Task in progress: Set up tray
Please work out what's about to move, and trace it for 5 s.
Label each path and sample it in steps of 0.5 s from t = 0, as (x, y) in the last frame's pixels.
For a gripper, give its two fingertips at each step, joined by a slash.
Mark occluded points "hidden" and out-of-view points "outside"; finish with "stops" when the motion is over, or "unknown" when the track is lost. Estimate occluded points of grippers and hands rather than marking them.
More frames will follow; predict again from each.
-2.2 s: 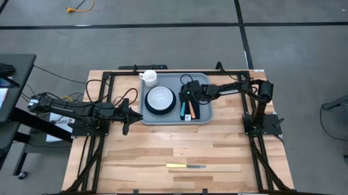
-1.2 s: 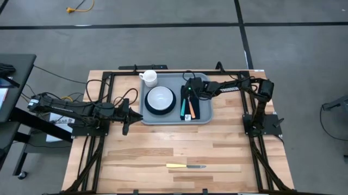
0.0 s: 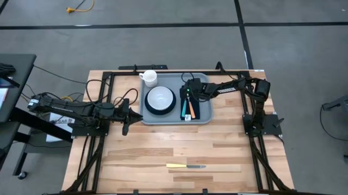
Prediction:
robot's left gripper: (143, 117)/(143, 119) (143, 117)/(143, 119) (143, 117)/(143, 119) (142, 117)/(142, 119) (144, 132)/(143, 134) (158, 144)/(157, 147) (171, 156)/(170, 158) (172, 160)/(168, 166) (174, 154)/(172, 162) (177, 157)/(175, 165) (175, 163)/(172, 170)
robot's right gripper: (190, 91)/(190, 91) (187, 91)/(187, 91) (186, 92)/(186, 92) (182, 98)/(182, 98) (192, 133)/(192, 133) (195, 137)/(195, 137) (196, 139)/(196, 139) stops

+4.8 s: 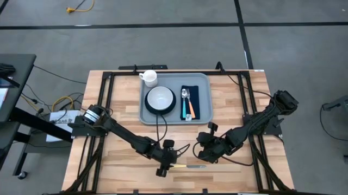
knife with yellow handle: (186, 166) (186, 166) (186, 167) (186, 165) (189, 161) (189, 154) (185, 139) (177, 123) (172, 119) (170, 122) (170, 123)
robot's left gripper: (176, 159)/(174, 166) (175, 161)/(173, 168) (177, 157)/(175, 164) (179, 152)/(178, 159) (179, 152)/(178, 155) (182, 151)/(181, 153) (178, 137)/(178, 139) (165, 123)/(166, 125) (159, 122)/(161, 124) (158, 125)/(159, 127) (158, 125)/(159, 127)
robot's right gripper: (197, 139)/(197, 139) (199, 138)/(199, 138) (199, 138)/(199, 138) (199, 138)/(199, 138) (199, 138)/(199, 138) (199, 136)/(199, 136) (198, 133)/(198, 133) (197, 121)/(197, 121) (188, 112)/(188, 112) (185, 142)/(185, 142) (194, 118)/(194, 118)

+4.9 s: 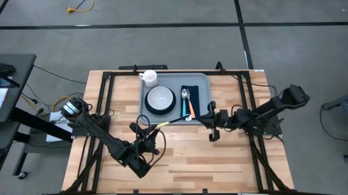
knife with yellow handle: (170, 122) (169, 126) (167, 129) (168, 129) (168, 129) (168, 128) (171, 126) (173, 123) (175, 122) stops
robot's left gripper: (158, 125)/(159, 127) (158, 126)/(159, 128) (156, 129)/(158, 132) (157, 130)/(158, 132) (157, 131)/(158, 133) (157, 129)/(158, 131) (157, 124)/(158, 126) (159, 119)/(160, 121) (163, 122)/(164, 124) (164, 121)/(165, 123) (164, 124)/(166, 127)
robot's right gripper: (195, 120)/(195, 120) (179, 122)/(178, 117) (178, 123)/(177, 112) (182, 123)/(182, 112) (183, 118)/(184, 107) (182, 118)/(182, 109) (182, 121)/(182, 111) (182, 127)/(183, 116) (182, 125)/(184, 114) (183, 120)/(183, 119) (183, 118)/(183, 118)

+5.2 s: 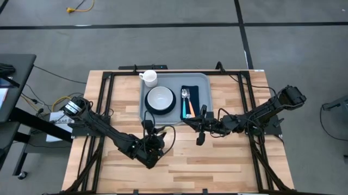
knife with yellow handle: (177, 124) (176, 123) (188, 114) (196, 105) (196, 102) (195, 100) stops
robot's left gripper: (165, 128)/(166, 132) (169, 147)/(169, 153) (163, 156)/(160, 161) (156, 147)/(152, 153) (149, 125)/(147, 130) stops
robot's right gripper: (183, 119)/(183, 119) (181, 118)/(181, 118) (187, 104)/(187, 104) (196, 91)/(196, 91) (192, 84)/(192, 84) (190, 87)/(190, 87) stops

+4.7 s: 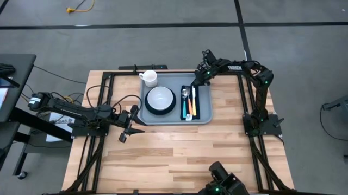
robot's left gripper: (147, 126)/(145, 131) (147, 126)/(145, 131) (147, 126)/(145, 131) (146, 119)/(145, 124) (140, 108)/(140, 113) (141, 114)/(141, 119) stops
robot's right gripper: (190, 86)/(192, 86) (191, 87)/(193, 88) (194, 89)/(195, 90) (194, 86)/(196, 86) (209, 86)/(209, 82) (212, 97)/(212, 94) (211, 109)/(211, 105) (208, 118)/(208, 114) stops

